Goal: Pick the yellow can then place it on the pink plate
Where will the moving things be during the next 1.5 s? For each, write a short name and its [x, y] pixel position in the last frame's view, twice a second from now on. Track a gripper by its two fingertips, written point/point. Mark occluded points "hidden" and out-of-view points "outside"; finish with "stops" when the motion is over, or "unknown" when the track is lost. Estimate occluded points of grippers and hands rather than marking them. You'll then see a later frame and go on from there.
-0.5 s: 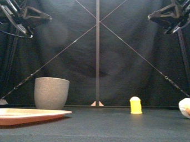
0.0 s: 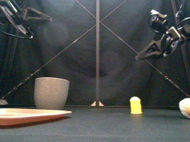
left gripper: [51, 19]/[51, 20] [51, 19]/[51, 20] [51, 21]/[50, 23] [50, 23]/[50, 25]
right gripper: [136, 58]/[137, 59] [129, 72]/[129, 78] [130, 94]/[129, 95] [131, 111]/[129, 109]

